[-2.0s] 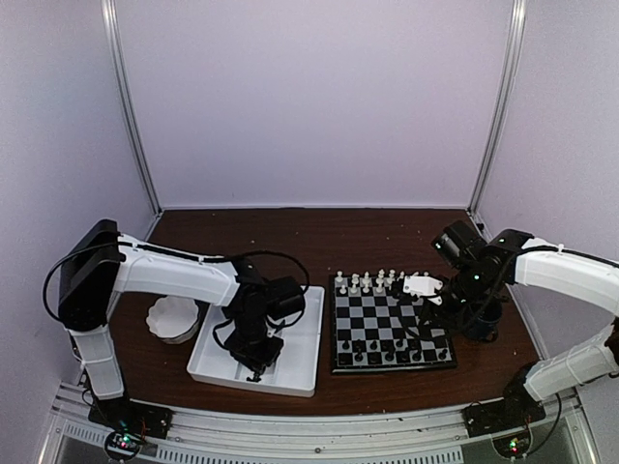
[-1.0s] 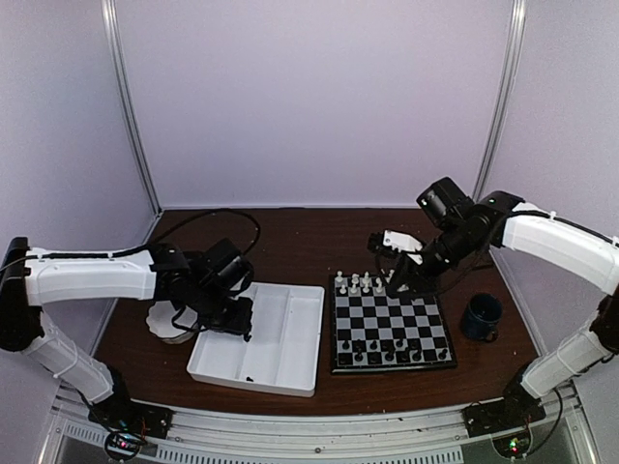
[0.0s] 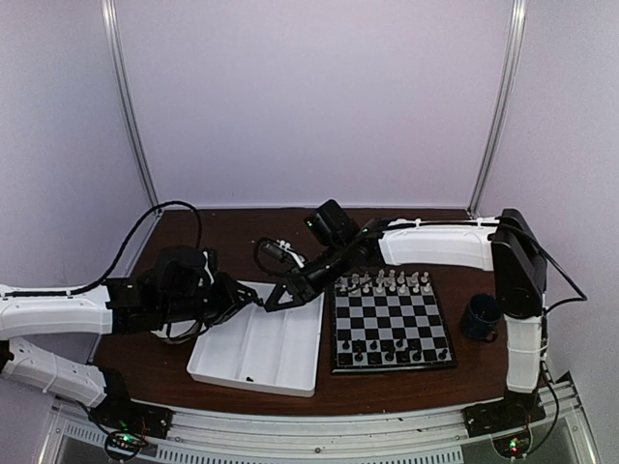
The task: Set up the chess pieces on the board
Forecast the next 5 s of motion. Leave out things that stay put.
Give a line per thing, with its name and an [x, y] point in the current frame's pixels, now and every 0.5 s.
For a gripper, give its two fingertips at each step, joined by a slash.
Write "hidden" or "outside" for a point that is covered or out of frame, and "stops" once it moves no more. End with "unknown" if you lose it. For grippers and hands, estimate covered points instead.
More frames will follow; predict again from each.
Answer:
black chess pawn: [259, 303] [257, 302] [257, 301] [259, 309] [260, 350] stops
left gripper: [256, 303]/[257, 298] [254, 301]/[255, 296] [254, 301]/[255, 296] [251, 307]/[257, 294] [251, 313]/[255, 308] [252, 318]/[256, 312] stops
right gripper: [267, 311]/[265, 306] [259, 306]/[258, 301] [258, 307]/[257, 302] [277, 306]/[275, 301] [369, 297]/[365, 291] [435, 330]/[432, 325] [436, 345]/[432, 340] [434, 350]/[430, 345] [432, 355]/[428, 350] stops

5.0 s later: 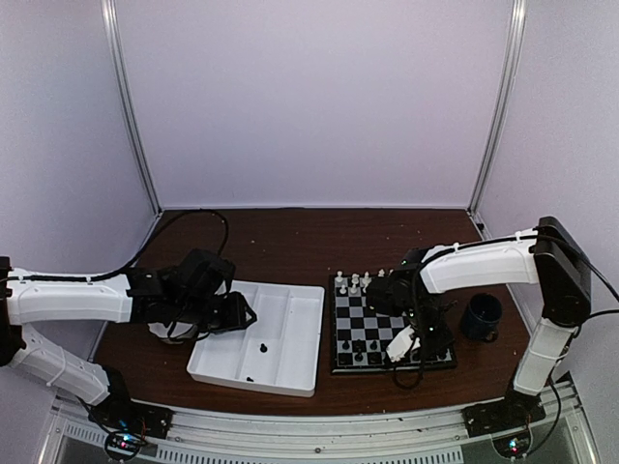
black chess pawn: [263, 348] [263, 348] [263, 348] [263, 348] [276, 344] [311, 332] [346, 320] [367, 315] [363, 323] [361, 329] [361, 329]
left gripper: [252, 322]/[256, 316] [257, 328]/[264, 325] [261, 334]/[272, 333] [263, 341]/[274, 341] [273, 341]/[283, 341] [308, 330]/[317, 330] [343, 319]/[351, 319] [364, 315]/[371, 314] [360, 322]/[367, 321] [342, 315]/[357, 314] [250, 299]/[260, 298]
right gripper: [430, 356]/[427, 351] [438, 337]/[435, 331] [446, 318]/[443, 312] [450, 306]/[447, 300] [449, 304]/[447, 297] [454, 298]/[451, 291] [458, 292]/[456, 285] [460, 289]/[457, 282] [455, 292]/[452, 285] [432, 302]/[429, 295] [374, 320]/[371, 313]

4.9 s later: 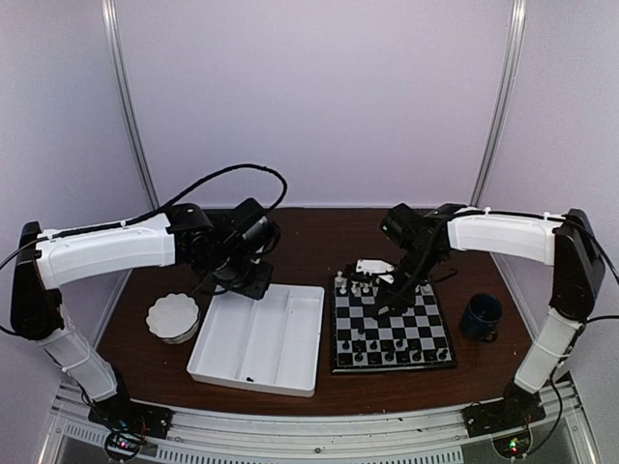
black chess pawn: [361, 329] [361, 329] [371, 326] [399, 321] [429, 340] [426, 343] [426, 343] [426, 343] [426, 343] [436, 344] [436, 344]
black chess pawn: [250, 379] [250, 379] [250, 379] [250, 379] [250, 379] [250, 379] [250, 379] [250, 379] [240, 377] [229, 363] [224, 357]
left gripper: [252, 298]/[262, 297] [235, 305]/[244, 304] [237, 306]/[246, 305] [241, 309]/[251, 308] [247, 311]/[256, 310] [247, 311]/[256, 310] [246, 325]/[255, 323] [262, 365]/[274, 364] [258, 377]/[268, 377] [246, 368]/[258, 368] [243, 365]/[255, 365]
right gripper: [376, 318]/[372, 311] [361, 331]/[358, 324] [372, 327]/[370, 322] [401, 322]/[398, 317] [430, 340]/[428, 335] [427, 342]/[425, 337] [433, 334]/[430, 327] stops

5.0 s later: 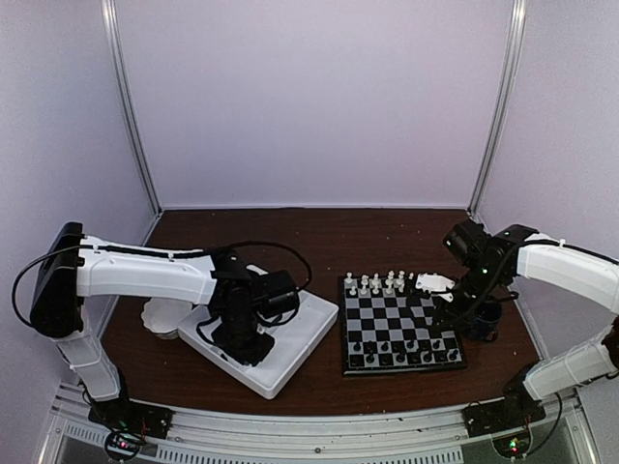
black chess pawn: [223, 357] [225, 369] [225, 369] [225, 369] [225, 369] [225, 370] [234, 361] [268, 324] [328, 315] [352, 324] [356, 331]
left gripper: [243, 364]/[255, 364] [244, 376]/[254, 375] [231, 362]/[241, 362] [226, 362]/[237, 362] [223, 367]/[240, 371] [223, 370]/[236, 372] [231, 359]/[239, 360] [264, 322]/[273, 323] [324, 313]/[331, 312] [349, 322]/[355, 321] [352, 327]/[359, 326]

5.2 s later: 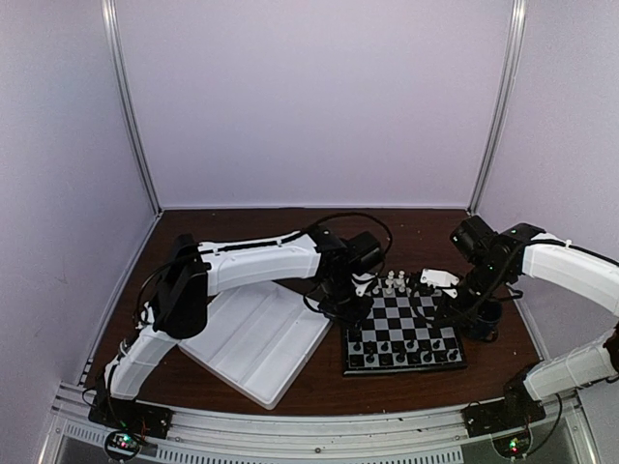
black chess pawn: [356, 334] [356, 334] [356, 334] [356, 334] [356, 334] [384, 334] [419, 335] [448, 336] [451, 340] stops
left gripper: [352, 329]/[360, 328] [346, 318]/[357, 320] [274, 310]/[286, 306] [253, 310]/[265, 299] [250, 310]/[263, 298] [253, 311]/[266, 300] [257, 313]/[270, 302] stops
right gripper: [436, 327]/[433, 320] [432, 326]/[429, 319] [380, 321]/[376, 314] [359, 333]/[356, 326] [357, 335]/[354, 329] [385, 335]/[383, 330] [420, 335]/[417, 330] [449, 336]/[447, 331] [452, 339]/[449, 334] [451, 338]/[448, 331] [450, 303]/[447, 295]

